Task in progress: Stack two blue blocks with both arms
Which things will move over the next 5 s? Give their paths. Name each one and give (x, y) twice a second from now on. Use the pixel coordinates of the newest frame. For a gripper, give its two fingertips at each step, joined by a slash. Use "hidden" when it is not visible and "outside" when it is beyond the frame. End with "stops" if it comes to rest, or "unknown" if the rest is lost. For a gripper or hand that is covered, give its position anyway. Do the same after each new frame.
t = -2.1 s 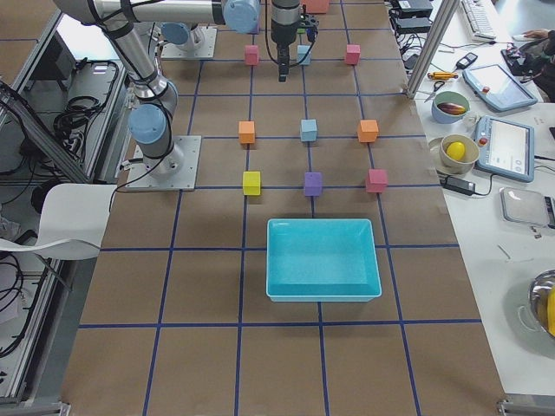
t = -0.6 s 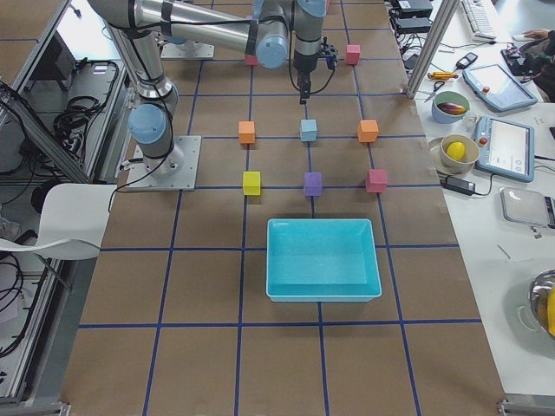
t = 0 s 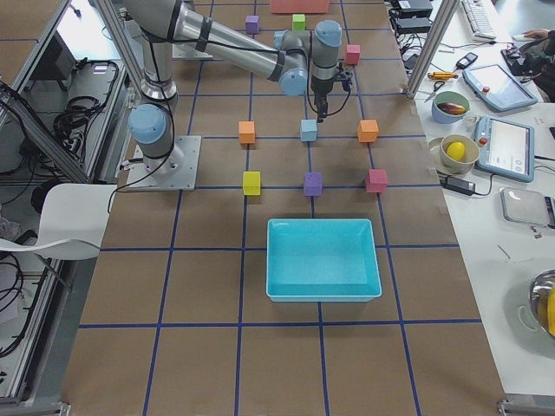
light blue block: (309, 130) (309, 130) (309, 130) (309, 130) (311, 124) (316, 106) (321, 89) (318, 90) stops
robot's left gripper: outside outside outside outside outside outside outside outside outside (302, 4)/(304, 14) (302, 35)/(303, 46)
robot's right gripper: (317, 105)/(320, 122) (318, 111)/(320, 129) (313, 115)/(315, 132) (307, 122)/(309, 136) (311, 120)/(312, 131) (321, 93)/(322, 103) (322, 82)/(321, 90) (317, 83)/(317, 91) (316, 85)/(315, 94) (316, 82)/(315, 95) (316, 79)/(315, 93)

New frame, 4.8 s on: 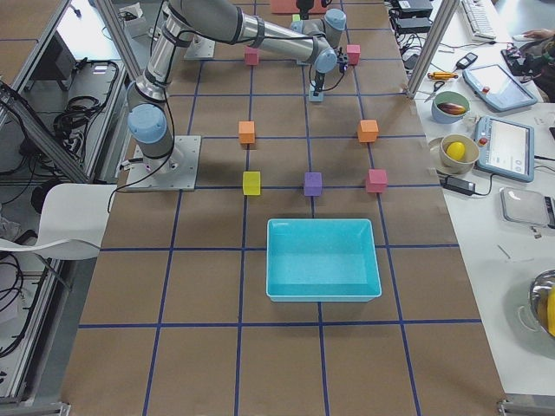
light blue block: (304, 55) (304, 55) (304, 55) (309, 50) (315, 46) (317, 57) (320, 68) (322, 78) stops
robot's left gripper: (302, 26)/(303, 37) (300, 42)/(301, 53) (301, 47)/(302, 57) (303, 51)/(303, 58) (315, 46)/(316, 52) (322, 47)/(323, 54) (324, 62)/(324, 70) (320, 74)/(321, 82) (318, 75)/(319, 83) (316, 76)/(317, 85) (317, 68)/(318, 82)
robot's right gripper: (316, 81)/(315, 95) (317, 73)/(316, 87) (325, 74)/(324, 90) (302, 74)/(302, 92) (291, 69)/(291, 86) stops

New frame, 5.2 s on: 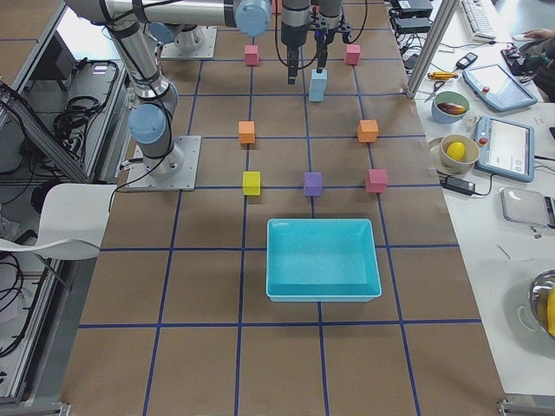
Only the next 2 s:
robot's left gripper: (318, 57)/(319, 71) (312, 5)/(312, 17) outside outside outside

